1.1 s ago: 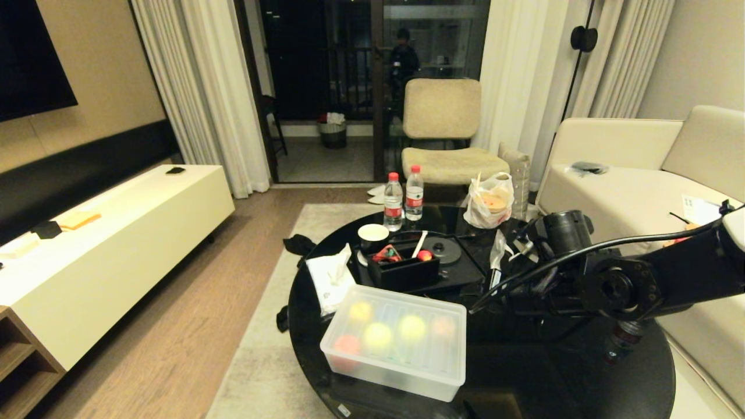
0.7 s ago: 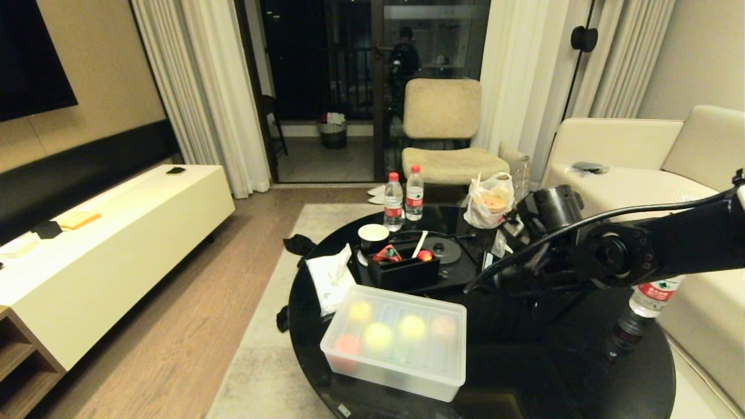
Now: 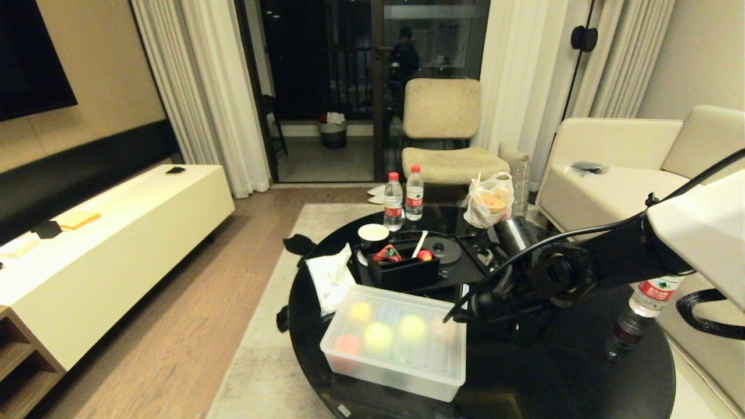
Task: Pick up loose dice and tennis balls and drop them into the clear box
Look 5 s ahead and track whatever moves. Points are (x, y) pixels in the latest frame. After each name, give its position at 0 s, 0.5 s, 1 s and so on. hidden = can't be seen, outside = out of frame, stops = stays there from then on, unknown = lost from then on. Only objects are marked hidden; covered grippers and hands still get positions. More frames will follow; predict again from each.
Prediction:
robot's right gripper: (476, 301) (459, 310) (436, 301) (434, 308) (435, 306) (443, 284) (508, 247) (616, 242) outside outside outside

